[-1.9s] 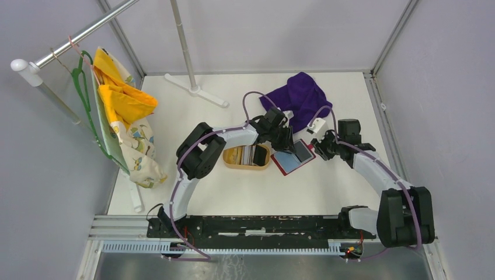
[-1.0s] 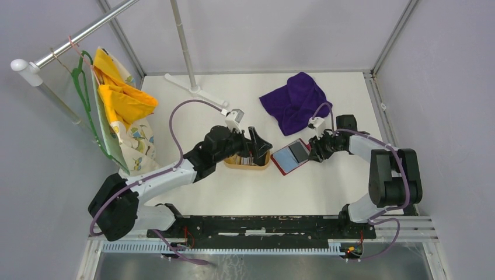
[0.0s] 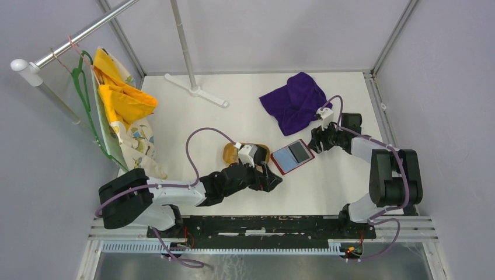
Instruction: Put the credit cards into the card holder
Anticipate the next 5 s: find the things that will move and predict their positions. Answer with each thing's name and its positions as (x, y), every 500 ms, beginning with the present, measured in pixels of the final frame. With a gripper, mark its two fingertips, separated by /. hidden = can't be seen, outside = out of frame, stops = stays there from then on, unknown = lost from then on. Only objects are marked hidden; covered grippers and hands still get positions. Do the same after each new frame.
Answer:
red card holder: (293, 157) (295, 155) (308, 151) (309, 151) (308, 152) (307, 152) (309, 154) (314, 156) (313, 158) stops
robot's left gripper: (265, 174)/(281, 178) (273, 181)/(286, 183) (286, 173)/(301, 174) (278, 148)/(293, 148) (286, 149)/(299, 149) (288, 149)/(301, 149) (291, 153)/(301, 151) (301, 150)/(310, 148) (311, 154)/(320, 153) (305, 158)/(310, 158) (303, 157)/(306, 157)
robot's right gripper: (309, 145)/(318, 139) (317, 138)/(317, 138) (333, 161)/(339, 155) (325, 152)/(331, 149) (324, 150)/(329, 148) (322, 149)/(326, 148) (322, 150)/(325, 148) (320, 151)/(324, 149) (314, 155)/(317, 153) (324, 148)/(332, 142) (324, 157)/(330, 150)

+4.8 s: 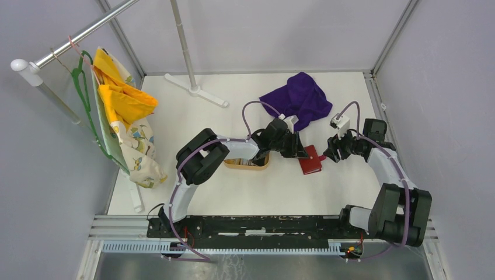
red card holder: (310, 159) (310, 159) (310, 159) (310, 159) (309, 160) (308, 160) (308, 161) (307, 161) (307, 163) (308, 167) (309, 171)
robot's left gripper: (305, 157)/(308, 157) (303, 157)/(306, 157) (303, 156)/(306, 156) (303, 156)/(306, 156) (304, 154)/(307, 154) (307, 152)/(308, 152) (306, 153)/(306, 153) (306, 153)/(306, 153) (293, 147)/(299, 148) (291, 156)/(297, 157) (291, 174)/(296, 176)
robot's right gripper: (324, 153)/(332, 145) (324, 156)/(331, 150) (324, 154)/(331, 147) (325, 157)/(329, 152) (325, 155)/(325, 155) (321, 153)/(321, 153) (312, 156)/(312, 156) (312, 158)/(312, 158) (313, 157)/(313, 157) (310, 160)/(310, 160) (311, 164)/(311, 164)

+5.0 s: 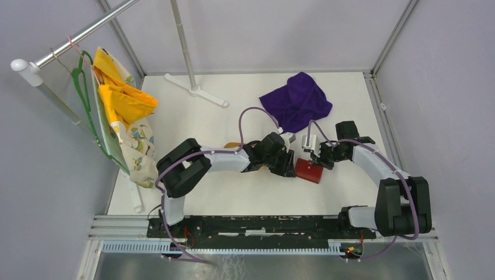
robot's left gripper: (289, 173)/(295, 175) (305, 164)/(305, 164) stops

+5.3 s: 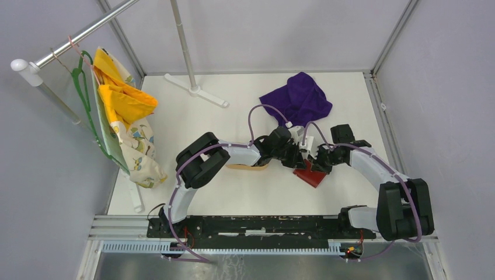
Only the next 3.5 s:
robot's left gripper: (306, 168)/(306, 168) (306, 168)/(306, 168) (306, 168)/(306, 168) (306, 168)/(306, 168) (303, 165)/(304, 166) (289, 157)/(292, 158) (237, 130)/(256, 138) (220, 139)/(240, 146)
robot's right gripper: (311, 169)/(311, 169) (311, 170)/(311, 170) (311, 171)/(311, 171) (311, 173)/(311, 173) (311, 176)/(312, 168) (309, 165)/(312, 149) (324, 122)/(345, 107) (329, 114)/(354, 105)

